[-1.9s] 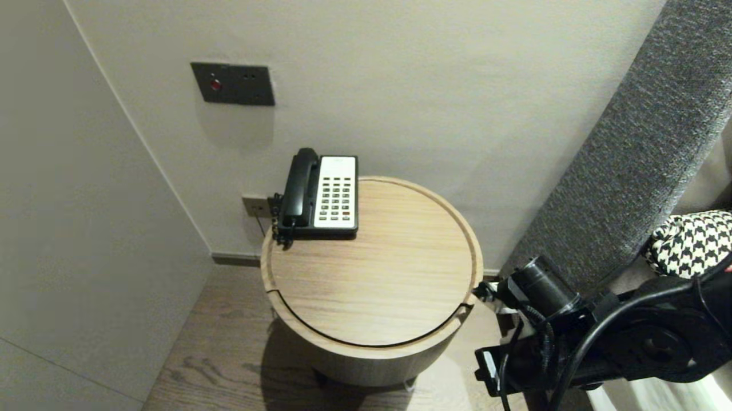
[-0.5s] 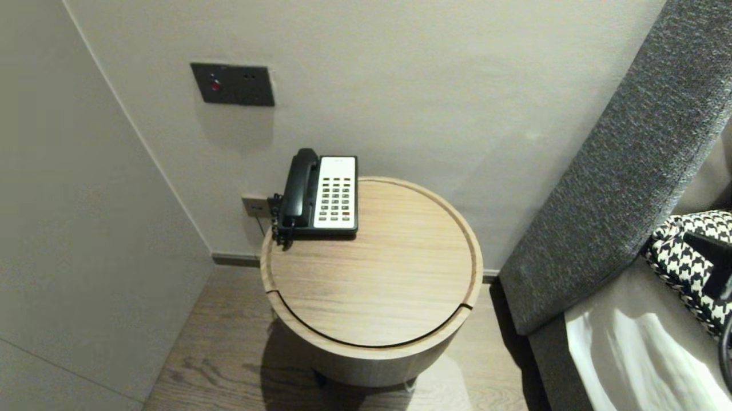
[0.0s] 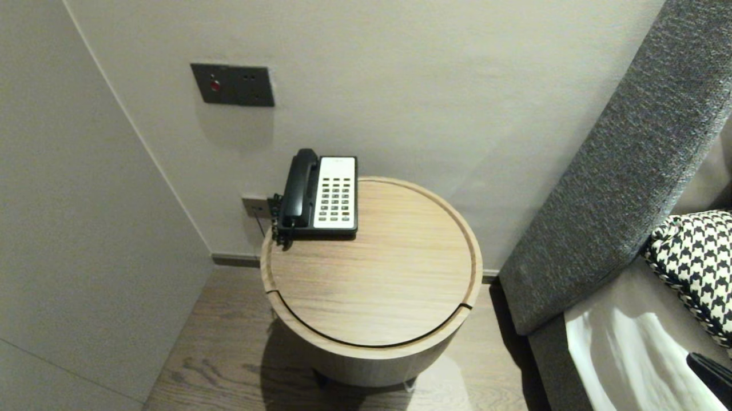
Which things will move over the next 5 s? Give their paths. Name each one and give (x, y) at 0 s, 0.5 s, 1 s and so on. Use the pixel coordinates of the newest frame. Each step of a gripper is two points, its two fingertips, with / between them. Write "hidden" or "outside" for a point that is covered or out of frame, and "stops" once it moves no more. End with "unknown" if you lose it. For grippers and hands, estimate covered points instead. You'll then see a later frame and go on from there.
robot's right gripper: (695, 356)/(698, 356) outside outside outside outside outside stops

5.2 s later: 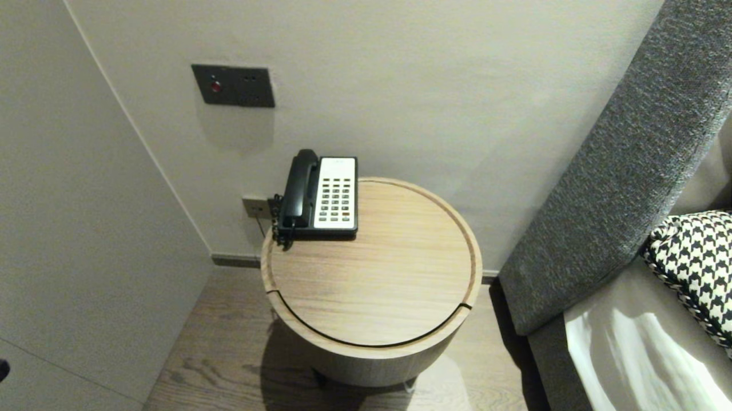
curved wooden drawer: (368, 312) (368, 312) (368, 312) (368, 312) (368, 312) (368, 322) (369, 376) (369, 381) (369, 384) (368, 389) (367, 400)
gold tissue pack: hidden hidden hidden hidden hidden hidden (356, 373) (356, 379) (356, 381) (355, 386) (352, 397)
robot's left gripper: outside (147, 270)/(148, 269) (255, 259)/(256, 258) (275, 274)/(276, 273) (290, 290)/(291, 290) (295, 307)/(296, 307) (289, 351)/(290, 351) (291, 384)/(292, 384) (293, 394)/(294, 394) (294, 405)/(295, 405) outside

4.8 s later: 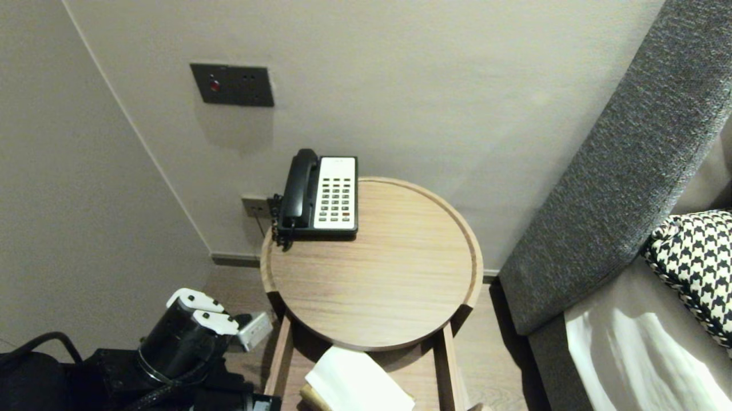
gold tissue pack: (355, 393) (348, 404) (345, 408) (344, 409) (344, 409) (344, 409) (344, 409) (345, 408) (347, 407) (352, 403) (358, 404)
robot's left gripper: outside outside outside outside (289, 406)/(291, 407) outside outside outside outside (324, 400)/outside (334, 393)/outside

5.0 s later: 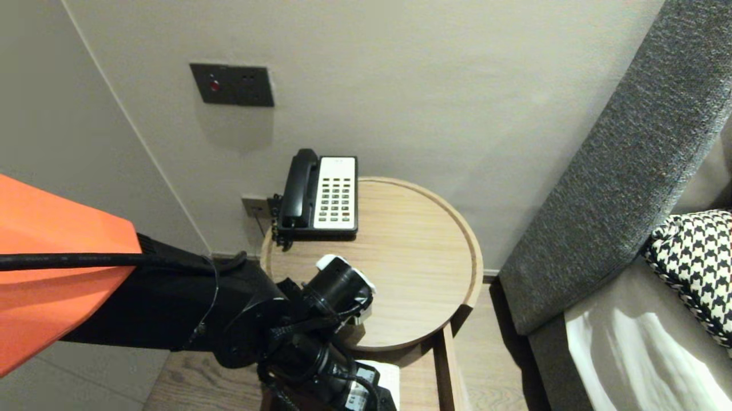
gold tissue pack: (358, 404) (361, 404) (362, 404) (363, 404) (365, 405) (368, 406) (371, 408) (371, 408) (373, 408) (375, 409) (382, 409)
robot's left gripper: (334, 393)/outside (338, 391)/outside (330, 390)/outside (340, 397)/outside (340, 399)/outside (341, 400)/outside (343, 402)/outside (341, 401)/outside (345, 402)/outside (346, 407)/outside (349, 410)/outside

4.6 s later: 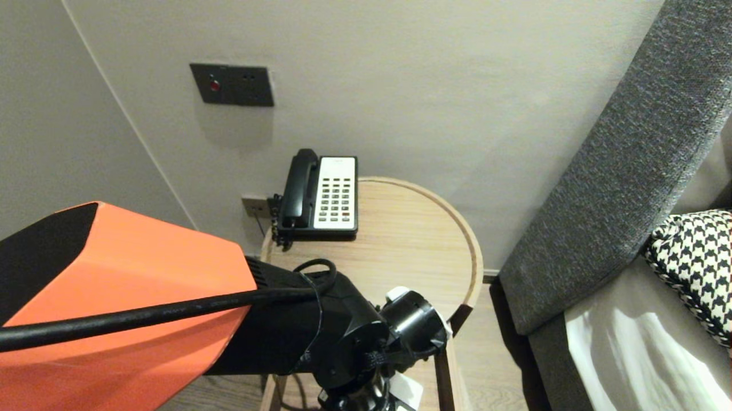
gold tissue pack: (375, 409) (383, 409) (391, 410) (398, 398) (398, 379) (380, 363) (369, 361) (352, 366) (339, 362) (342, 342) (346, 322)
robot's left gripper: (347, 407)/outside outside outside (390, 403)/outside (369, 345)/(403, 364) (354, 321)/(386, 335) (353, 316)/(380, 328) (355, 322)/(357, 322) (348, 298)/(350, 299) (350, 269)/(351, 269) (343, 244)/(344, 244)

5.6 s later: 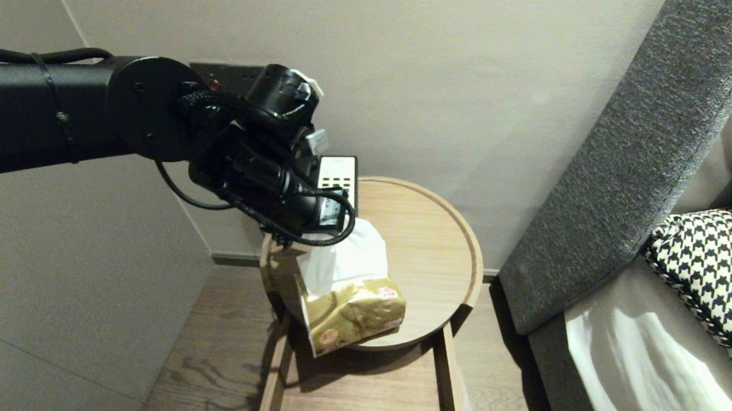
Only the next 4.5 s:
robot's left gripper: (335, 232)/(337, 232) (326, 224)/(347, 223) (297, 220)/(346, 218) (228, 213)/(278, 208) (78, 235)/(80, 235) outside outside outside outside outside

